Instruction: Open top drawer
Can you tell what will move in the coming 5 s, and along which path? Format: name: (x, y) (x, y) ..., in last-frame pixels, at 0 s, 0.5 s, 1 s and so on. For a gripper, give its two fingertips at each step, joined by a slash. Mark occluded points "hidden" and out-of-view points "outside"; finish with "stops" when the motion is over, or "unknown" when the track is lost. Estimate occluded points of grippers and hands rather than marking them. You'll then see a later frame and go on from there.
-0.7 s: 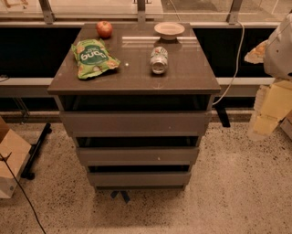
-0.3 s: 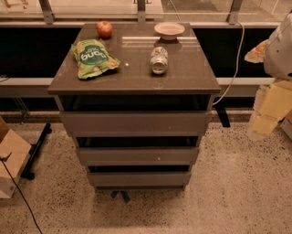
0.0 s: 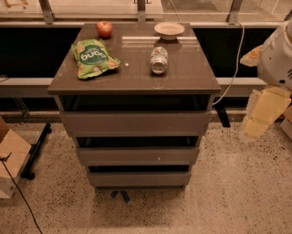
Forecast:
robot gripper with yellow fingers: (241, 61)/(245, 139) (228, 72)/(228, 143) (218, 80)/(216, 146) (209, 87)/(203, 149) (192, 101)/(183, 158) (183, 106)/(174, 156) (178, 107)/(169, 152) (175, 107)/(166, 148) (172, 106)/(163, 144) (172, 113)/(167, 135) (171, 116)/(168, 130)

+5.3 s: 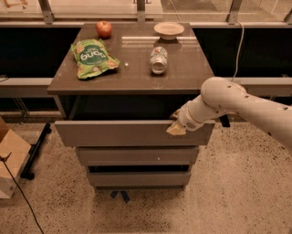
gray top drawer: (135, 122) (135, 125) (135, 126) (135, 126) (135, 128) (135, 130) (135, 135) (134, 134) (134, 138) (134, 139) (134, 142)
robot gripper with yellow fingers: (170, 117)/(167, 132) (170, 122)/(168, 136) (171, 122)/(168, 146) (173, 119)/(168, 158) (172, 125)/(168, 157) (171, 133)/(169, 152) (173, 141)/(172, 157) (174, 138)/(172, 159) (181, 133)/(174, 174) (186, 142)/(173, 189) (190, 150)/(170, 202)

